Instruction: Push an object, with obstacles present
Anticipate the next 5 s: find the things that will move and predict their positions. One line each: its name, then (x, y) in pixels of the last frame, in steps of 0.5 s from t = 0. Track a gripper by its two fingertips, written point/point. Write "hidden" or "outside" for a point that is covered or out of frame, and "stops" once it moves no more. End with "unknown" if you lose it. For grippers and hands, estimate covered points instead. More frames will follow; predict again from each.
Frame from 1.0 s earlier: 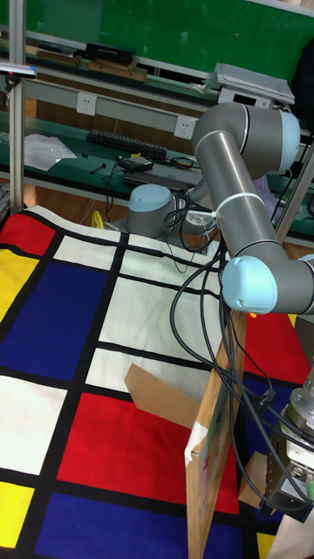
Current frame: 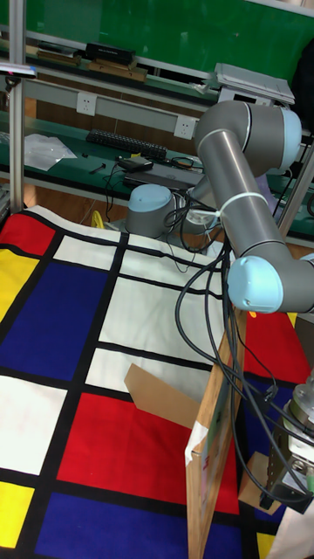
small tan block: (262, 481) (264, 474) (265, 467) (267, 460) (269, 452) (271, 448) (271, 446) stops
robot gripper: (263, 506)/(273, 508) (264, 499)/(273, 501) (264, 491)/(274, 493) (265, 483)/(275, 485) (267, 474)/(277, 476) (268, 470)/(278, 472) (269, 467)/(278, 469) (273, 471)/(282, 474) (279, 481)/(289, 483) (288, 476)/(298, 479) (295, 460)/(306, 463)

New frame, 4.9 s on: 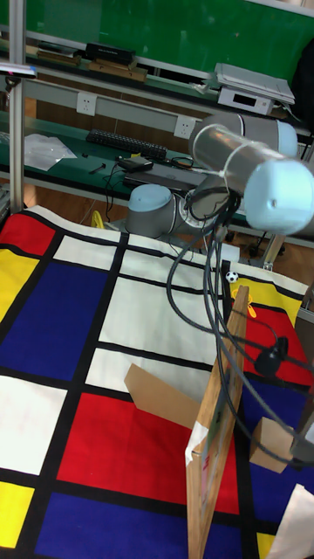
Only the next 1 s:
robot gripper: (295, 465)/(306, 468) (294, 441)/(305, 443) (293, 417)/(304, 419)

